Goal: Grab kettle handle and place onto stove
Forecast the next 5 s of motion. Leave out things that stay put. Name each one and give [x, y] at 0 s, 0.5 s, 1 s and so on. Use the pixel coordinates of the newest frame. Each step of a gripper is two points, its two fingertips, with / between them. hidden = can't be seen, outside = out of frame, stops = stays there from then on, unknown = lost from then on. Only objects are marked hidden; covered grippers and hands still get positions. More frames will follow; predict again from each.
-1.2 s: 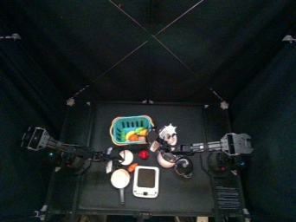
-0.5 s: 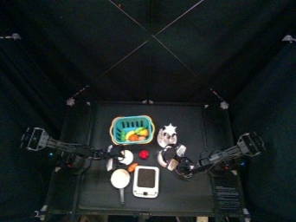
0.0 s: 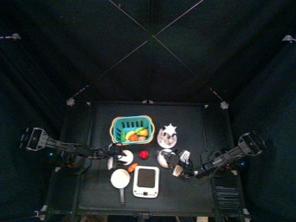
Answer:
white and pink toy kettle: [166, 159] [166, 159] [165, 159] [158, 165] [150, 175] [146, 179] [146, 178] [146, 178] [147, 177] stops
robot's right gripper: [167, 161]/[172, 152] [168, 158]/[173, 151] [168, 158]/[170, 153] [164, 163]/[165, 157] [155, 173]/[155, 166] [150, 176]/[150, 170] [150, 175]/[150, 169] [150, 176]/[150, 169] [150, 177]/[150, 171] [151, 180]/[150, 168] [151, 183]/[150, 171]

